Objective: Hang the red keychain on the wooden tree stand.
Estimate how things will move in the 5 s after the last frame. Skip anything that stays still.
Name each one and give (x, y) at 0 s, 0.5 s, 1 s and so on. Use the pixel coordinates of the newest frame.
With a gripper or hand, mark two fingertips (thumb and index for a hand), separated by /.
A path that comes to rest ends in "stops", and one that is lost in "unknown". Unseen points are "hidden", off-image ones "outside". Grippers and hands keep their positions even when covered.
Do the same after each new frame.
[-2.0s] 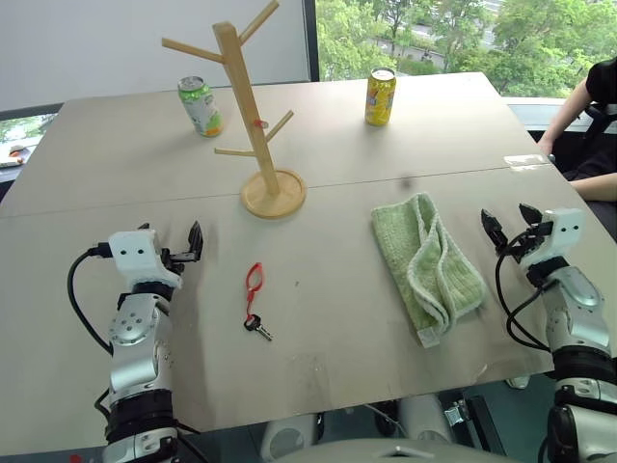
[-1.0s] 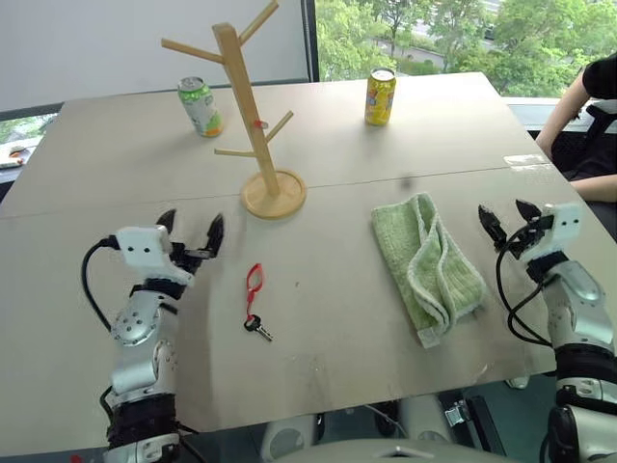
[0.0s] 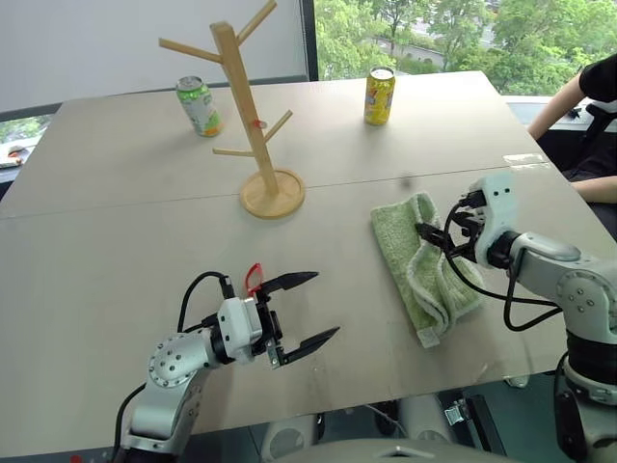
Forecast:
green towel: (427, 266) (427, 266) (437, 253) (518, 206) (543, 210) (542, 213) (541, 215) (544, 215) (546, 216) stops
left gripper: (319, 273)/(339, 327) (317, 273)/(339, 325) (321, 273)/(343, 324) (324, 267)/(346, 318) (324, 265)/(347, 316) (316, 253)/(342, 298) (271, 247)/(311, 267) (222, 267)/(272, 264) (215, 280)/(268, 277) (208, 292)/(264, 289) (206, 290)/(262, 287)
right gripper: (415, 226)/(446, 214) (408, 246)/(441, 234) (439, 234)/(444, 231) (526, 182)/(531, 178) (555, 181)/(575, 170) (535, 156)/(572, 144) (480, 180)/(503, 167) (425, 269)/(439, 230) (423, 289)/(434, 246) (422, 309)/(428, 262) (424, 317)/(427, 269)
human hand on the left: outside outside outside outside (521, 129)/(513, 127) (527, 134)/(517, 131) (529, 132)/(518, 127) (525, 126)/(515, 122) (521, 122)/(510, 114) (517, 119)/(504, 107) (519, 121)/(510, 115)

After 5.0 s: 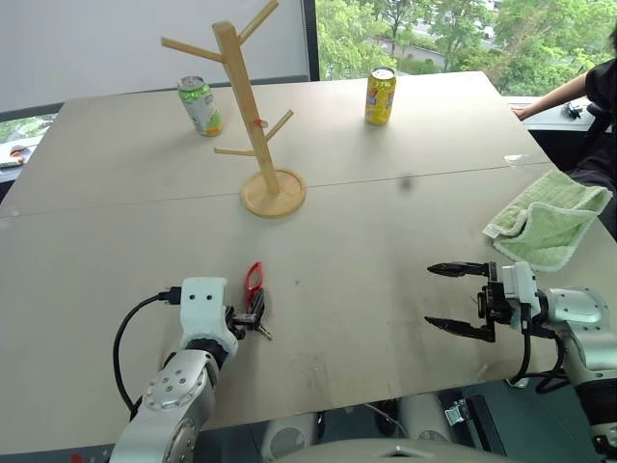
red keychain with key: (255, 301) (246, 299) (216, 233) (248, 176) (266, 137) (258, 139) (260, 143) (262, 145) (265, 145) (265, 140) (263, 139)
left gripper: (206, 290)/(262, 287) (234, 287)/(243, 287) (207, 228)/(218, 228) (242, 174)/(251, 175) (262, 138)/(270, 139) (253, 140)/(262, 141) (257, 145)/(265, 145) (260, 147)/(268, 148) (263, 147)/(271, 148) (263, 142)/(270, 143) (259, 141)/(267, 141)
right gripper: (424, 317)/(427, 269) (420, 313)/(425, 265) (409, 251)/(419, 199) (406, 206)/(421, 153) (405, 180)/(422, 127) (405, 182)/(421, 128) (403, 185)/(420, 131) stops
human hand on the left: (519, 121)/(510, 115) (521, 123)/(513, 121) outside outside outside (524, 122)/(516, 117) (531, 114)/(516, 115) outside outside outside outside
human hand on the right: outside (584, 81)/(579, 70) outside outside outside outside (560, 136)/(553, 143) outside outside outside outside

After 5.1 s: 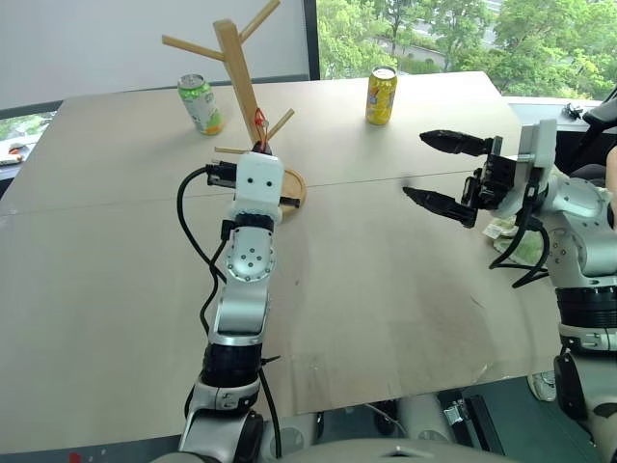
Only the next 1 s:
left gripper: (258, 141)/(266, 141) (235, 136)/(292, 146) (189, 207)/(242, 206)
right gripper: (403, 189)/(419, 135) (403, 188)/(419, 135) (417, 185)/(450, 166)

